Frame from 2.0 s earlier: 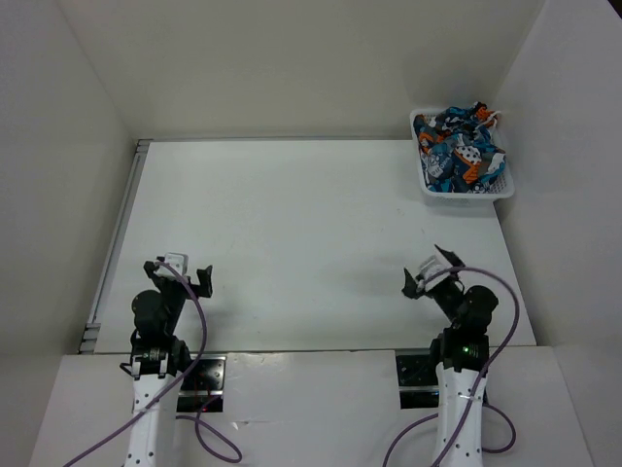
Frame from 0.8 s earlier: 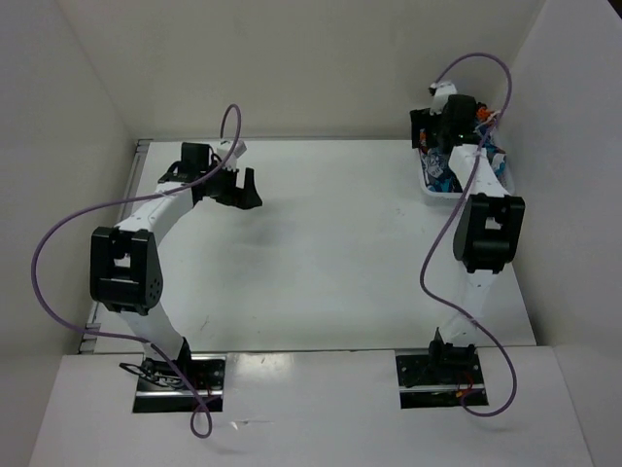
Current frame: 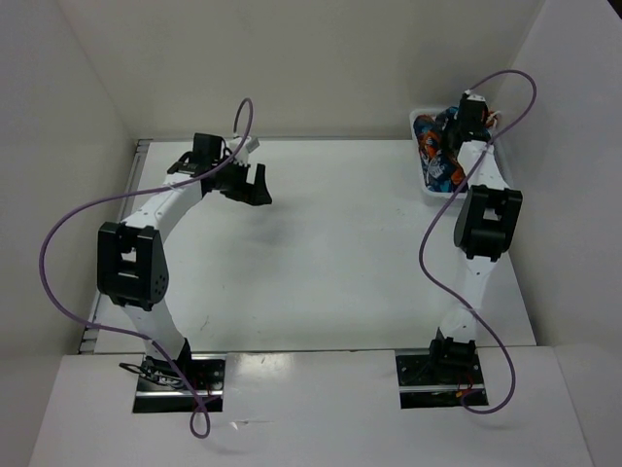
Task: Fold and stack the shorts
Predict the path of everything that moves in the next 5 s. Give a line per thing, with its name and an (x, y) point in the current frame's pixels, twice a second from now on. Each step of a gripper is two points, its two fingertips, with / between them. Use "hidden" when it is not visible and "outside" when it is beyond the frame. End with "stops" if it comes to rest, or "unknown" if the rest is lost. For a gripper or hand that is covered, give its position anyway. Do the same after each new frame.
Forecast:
patterned blue and orange shorts: (457, 151) (425, 122) (331, 242) (330, 246) (331, 244) (330, 242) (344, 187) (296, 197) (296, 219) (297, 223) (301, 220)
robot's left gripper: (249, 194)/(270, 201) (219, 175)/(247, 186) (180, 176)/(213, 184) (255, 250)/(277, 265) (281, 271)/(292, 282) (287, 269)/(287, 269) (199, 140)/(199, 140) (203, 181)/(224, 186) (221, 205)/(244, 214) (237, 282)/(259, 298) (255, 274)/(255, 274)
robot's right gripper: (446, 143)/(446, 143) (420, 33)/(420, 33) (268, 170)/(289, 140) (381, 207)/(404, 188) (388, 238)/(408, 223) (386, 222)/(386, 222) (378, 91)/(378, 91) (296, 101)/(296, 101) (368, 174)/(370, 173) (367, 221)/(379, 208) (370, 236)/(379, 219)

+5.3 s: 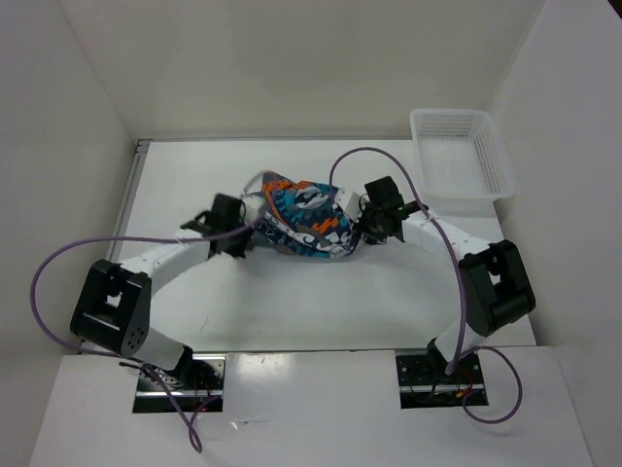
patterned blue and orange shorts: (304, 218) (283, 141) (278, 136) (280, 178) (290, 202) (298, 208) (300, 226) (298, 232) stops
robot's left gripper: (244, 248)/(244, 248) (177, 119)/(177, 119) (128, 91)/(128, 91) (158, 57)/(158, 57) (224, 104)/(224, 104) (232, 175)/(232, 175) (241, 256)/(241, 256) (227, 278)/(241, 289) (216, 204)/(233, 207) (227, 203)/(246, 207) (238, 212)/(238, 212)
robot's right gripper: (372, 229)/(372, 229) (367, 82)/(367, 82) (376, 81)/(376, 81) (368, 88)/(368, 88) (363, 144)/(363, 144) (376, 159)/(376, 159) (384, 223)/(384, 223) (392, 230)/(400, 206) (369, 206)/(379, 186) (366, 224)/(368, 220) (368, 232)/(371, 229)

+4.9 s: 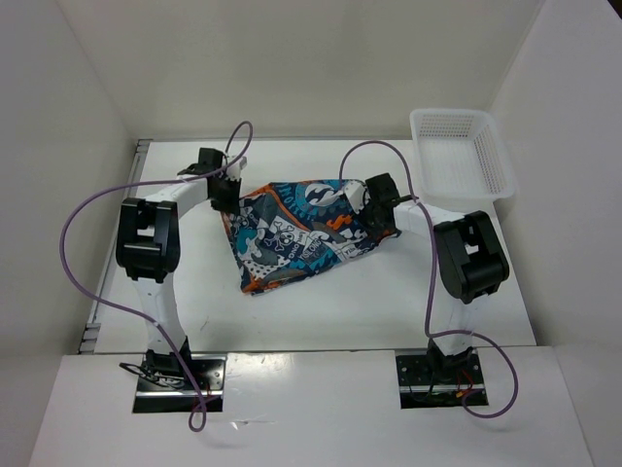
patterned blue and orange shorts: (298, 232) (297, 230) (295, 230) (296, 230) (296, 231) (305, 227) (336, 218) (351, 215) (338, 219) (325, 221) (316, 218)
robot's left gripper: (239, 213)/(239, 213) (214, 202)/(219, 203) (213, 200)/(233, 204) (231, 260)/(249, 269) (231, 273)/(249, 282) (229, 263)/(247, 272) (262, 218)/(281, 229) (273, 230)/(290, 240) (290, 233)/(292, 234) (284, 230)/(285, 231) (251, 220)/(262, 223)
robot's right gripper: (368, 232)/(371, 229) (364, 233)/(369, 228) (363, 195)/(384, 190) (362, 211)/(386, 210) (373, 213)/(375, 213) (372, 207)/(372, 207) (399, 186)/(399, 186) (414, 175)/(414, 175) (347, 193)/(347, 193) (307, 193)/(308, 193) (275, 226)/(287, 214)

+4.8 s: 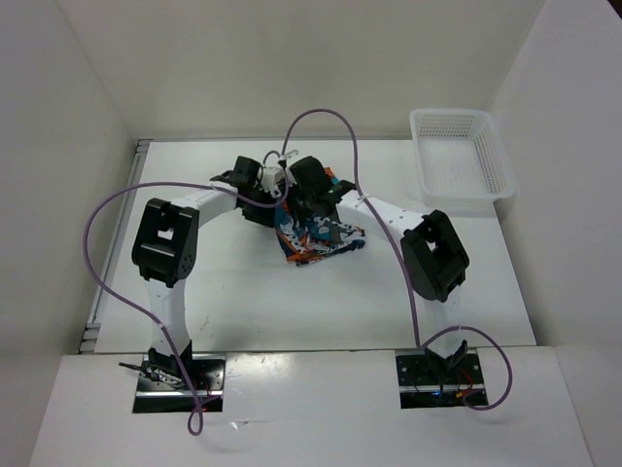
patterned blue and orange shorts: (317, 219) (315, 217) (313, 216) (313, 215) (313, 216) (312, 217) (312, 234) stops
robot's left gripper: (267, 224)/(274, 226) (247, 215)/(261, 218) (258, 206)/(273, 211) (264, 209)/(269, 211) (265, 210)/(269, 211) (267, 206)/(268, 206) (275, 194)/(276, 195) (267, 193)/(279, 197) (239, 193)/(255, 196) (195, 203)/(214, 203) (184, 209)/(203, 208)
robot's right gripper: (289, 212)/(300, 207) (274, 222)/(279, 214) (291, 223)/(297, 211) (302, 245)/(305, 232) (303, 239)/(305, 233) (304, 234)/(304, 234) (295, 265)/(296, 255) (279, 256)/(283, 228) (334, 215)/(352, 188) (417, 189)/(447, 182) (419, 187)/(450, 181)

